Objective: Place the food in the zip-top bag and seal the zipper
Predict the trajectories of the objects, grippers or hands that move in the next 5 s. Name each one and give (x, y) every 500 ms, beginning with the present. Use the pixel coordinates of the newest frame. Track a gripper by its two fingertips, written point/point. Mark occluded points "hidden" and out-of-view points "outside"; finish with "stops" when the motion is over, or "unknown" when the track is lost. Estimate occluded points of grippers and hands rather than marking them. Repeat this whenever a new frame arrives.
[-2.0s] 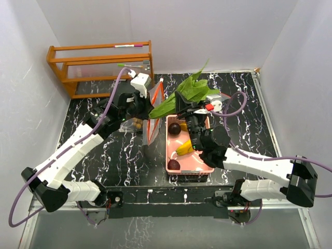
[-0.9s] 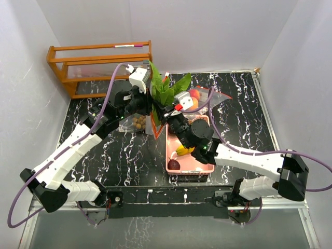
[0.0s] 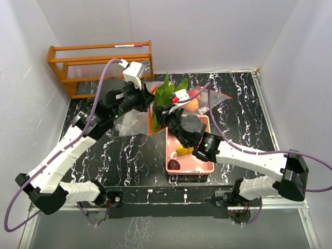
green leafy vegetable: (165, 101) (164, 102) (164, 106) (169, 119) (177, 135) (178, 133) (178, 134) (178, 134) (184, 114) (178, 121) (176, 134)
clear zip-top bag with orange zipper: (139, 112) (135, 123) (138, 123) (139, 120) (143, 120) (139, 125) (132, 124) (131, 125) (135, 129) (142, 120) (146, 110)
yellow banana bunch: (190, 140) (190, 140) (190, 140) (191, 141) (193, 143) (197, 144) stops
robot's left gripper: (155, 96)/(155, 96) (160, 96)/(160, 96) (156, 97)/(156, 97) (156, 105)/(156, 105) (157, 97)/(157, 97) (150, 106)/(151, 106) (140, 105)/(141, 106) (138, 107)/(139, 107) (142, 112)/(143, 112) (150, 107)/(151, 107) (157, 104)/(158, 104)
robot's right gripper: (154, 106)/(156, 105) (149, 109)/(152, 108) (148, 117)/(163, 109) (177, 114)/(191, 109) (177, 134)/(191, 130) (173, 142)/(190, 133) (169, 132)/(184, 123) (174, 131)/(177, 129) (182, 109)/(185, 108) (174, 113)/(176, 112) (172, 133)/(173, 133)

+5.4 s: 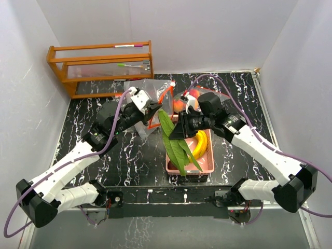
green leafy vegetable: (175, 143) (170, 130) (171, 130) (176, 134) (180, 139) (185, 144) (184, 147) (180, 149) (179, 150) (180, 150) (176, 146)
clear zip-top bag with orange zipper: (149, 104) (150, 100) (154, 103) (160, 107) (165, 111) (171, 116) (167, 125) (157, 136) (155, 139) stops
robot's left gripper: (162, 104)/(163, 105) (166, 121)/(167, 121) (168, 123)/(169, 123) (169, 133)/(170, 133) (175, 125)/(176, 125) (164, 127)/(165, 127) (163, 130)/(163, 130) (166, 134)/(166, 134) stops
robot's right gripper: (170, 137)/(171, 136) (164, 122)/(166, 122) (165, 110)/(166, 110) (171, 95)/(172, 96) (169, 96)/(171, 97) (181, 136)/(184, 137) (177, 131)/(180, 132) (170, 123)/(179, 126) (175, 127)/(184, 130) (177, 141)/(192, 138) (177, 157)/(190, 151)

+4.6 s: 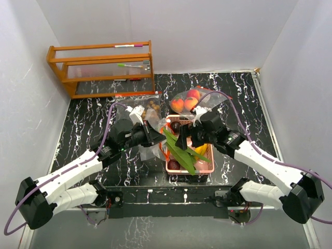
green leafy vegetable: (180, 150) (175, 144) (167, 136) (165, 144) (163, 150) (162, 146) (159, 144) (158, 140) (158, 134) (156, 141) (161, 132)
clear zip-top bag with orange zipper: (155, 140) (153, 137) (152, 133) (147, 140) (145, 144) (145, 138) (141, 135) (145, 131) (153, 127) (156, 133) (151, 131)
robot's left gripper: (165, 137)/(166, 137) (165, 137)/(166, 137) (165, 138)/(165, 138) (164, 138)/(164, 138) (163, 138)/(164, 138) (155, 121)/(156, 121) (156, 120)/(156, 120) (157, 120)/(157, 120) (154, 122)/(154, 122) (145, 128)/(146, 128) (148, 113)/(148, 113)
robot's right gripper: (176, 144)/(191, 139) (177, 157)/(187, 152) (169, 139)/(171, 138) (161, 148)/(166, 145) (170, 137)/(179, 134) (173, 141)/(182, 139) (164, 139)/(171, 137) (157, 135)/(161, 134) (160, 122)/(161, 122) (163, 123)/(164, 122) (167, 126)/(167, 126)

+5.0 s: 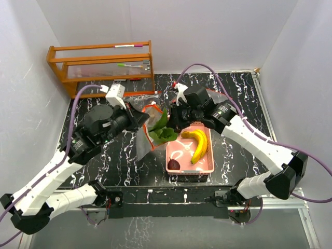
green leafy vegetable: (161, 132) (154, 148) (146, 149) (142, 151) (143, 152) (140, 151) (143, 151) (145, 150) (150, 147) (154, 144) (151, 144)
clear zip-top bag with orange zipper: (151, 131) (149, 142) (140, 142) (133, 143) (136, 143) (133, 143) (135, 142) (138, 142) (142, 140) (147, 138) (145, 136)
yellow banana bunch: (199, 144) (199, 144) (199, 144) (199, 144) (199, 144) (197, 145) (191, 139) (185, 135) (179, 135) (173, 136) (163, 143)
robot's left gripper: (148, 114)/(149, 114) (144, 128)/(144, 128) (138, 127)/(139, 127) (136, 128)/(137, 128) (136, 129)/(136, 129) (136, 129)/(136, 129) (138, 127)/(138, 127) (140, 127)/(140, 127) (149, 124)/(149, 124) (152, 123)/(153, 123) (150, 121)/(150, 121)
robot's right gripper: (166, 126)/(167, 126) (172, 142)/(185, 137) (174, 135)/(189, 130) (175, 127)/(189, 123) (188, 129)/(199, 123) (195, 138)/(199, 135) (195, 140)/(198, 138) (194, 115)/(197, 114) (191, 112)/(193, 110) (176, 121)/(178, 119) (164, 135)/(166, 132)

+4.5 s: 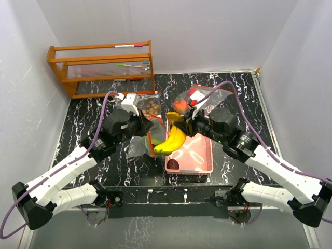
green leafy vegetable: (154, 144) (151, 145) (149, 143) (149, 120) (149, 101) (151, 129) (152, 158) (153, 151) (155, 142) (151, 144) (147, 147)
clear zip-top bag with orange zipper: (147, 138) (145, 136) (143, 134) (145, 115) (147, 100) (145, 123) (144, 146) (145, 140) (148, 132) (146, 133) (144, 136)
yellow banana bunch: (172, 136) (163, 143) (155, 148) (155, 137) (155, 128) (159, 133) (163, 138) (163, 133) (160, 129) (155, 132) (151, 136)
robot's left gripper: (152, 122)/(153, 123) (150, 121)/(150, 121) (152, 122)/(152, 122) (159, 124)/(160, 124) (152, 128)/(152, 128) (159, 133)/(159, 133) (156, 133)/(156, 133) (157, 128)/(157, 128) (160, 118)/(160, 118) stops
robot's right gripper: (175, 121)/(177, 119) (164, 135)/(166, 132) (153, 135)/(155, 133) (153, 128)/(155, 126) (160, 113)/(163, 113) (169, 121)/(172, 120) (167, 123)/(170, 121) (178, 114)/(181, 112) (174, 113)/(177, 111) (171, 114)/(175, 112) (164, 121)/(167, 119)

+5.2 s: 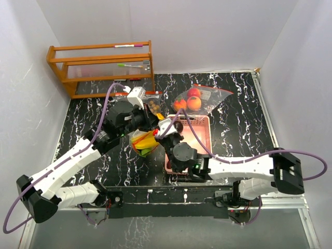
green leafy vegetable: (144, 146) (154, 143) (162, 141) (161, 142) (160, 142) (160, 143) (160, 143) (160, 143) (159, 144) (160, 145) (163, 142)
clear zip-top bag with orange zipper: (142, 135) (149, 134) (154, 132) (155, 132) (154, 133) (154, 134) (154, 135) (153, 135) (153, 136) (153, 136) (154, 133)
yellow banana bunch: (148, 135) (184, 146) (213, 155) (213, 155) (214, 155) (214, 154) (214, 154) (214, 153) (216, 150) (203, 126) (185, 109)
robot's right gripper: (162, 122)/(166, 120) (153, 117)/(167, 114) (171, 118)/(193, 114) (180, 138)/(200, 136) (187, 145)/(208, 147) (201, 148)/(220, 159) (207, 146)/(223, 161) (208, 145)/(222, 160) (215, 144)/(221, 151) (201, 124)/(210, 129) (180, 111)/(189, 109)

